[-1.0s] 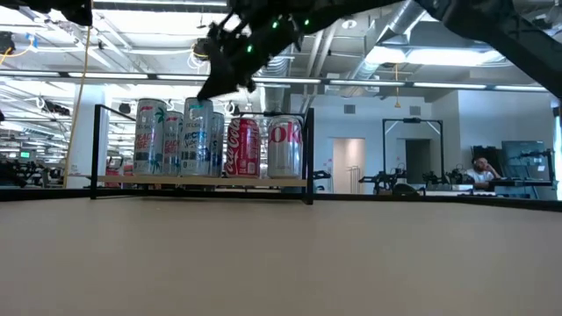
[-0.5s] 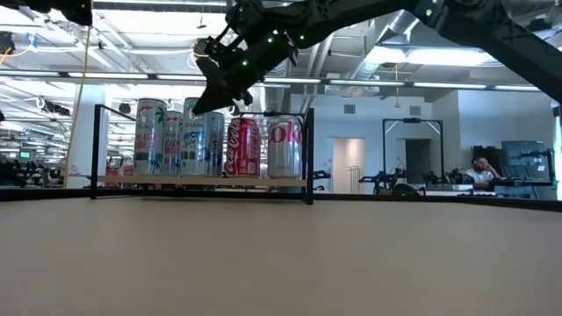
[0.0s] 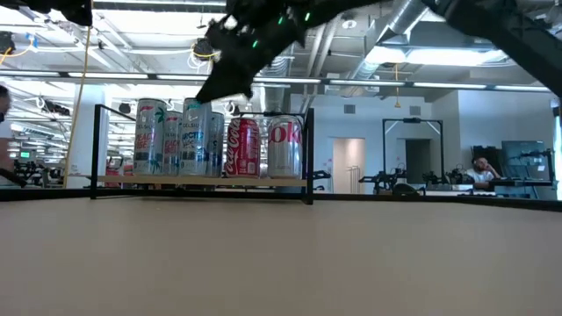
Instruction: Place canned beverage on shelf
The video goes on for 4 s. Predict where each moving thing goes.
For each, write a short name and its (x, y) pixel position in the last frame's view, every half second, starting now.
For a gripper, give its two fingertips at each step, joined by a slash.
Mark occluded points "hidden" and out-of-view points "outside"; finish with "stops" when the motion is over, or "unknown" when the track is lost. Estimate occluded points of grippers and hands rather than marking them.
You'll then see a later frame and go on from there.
robot's left gripper: outside outside (141, 28)/(141, 28) (150, 58)/(150, 58) (154, 75)/(154, 75) (154, 97)/(154, 97) (153, 105)/(153, 105) stops
robot's right gripper: (195, 108)/(196, 109) (259, 27)/(260, 28) (327, 21)/(327, 22) (384, 69)/(384, 70) (409, 105)/(409, 105) (413, 114)/(413, 115) (413, 121)/(413, 122) (415, 137)/(416, 138) (418, 148)/(419, 149)

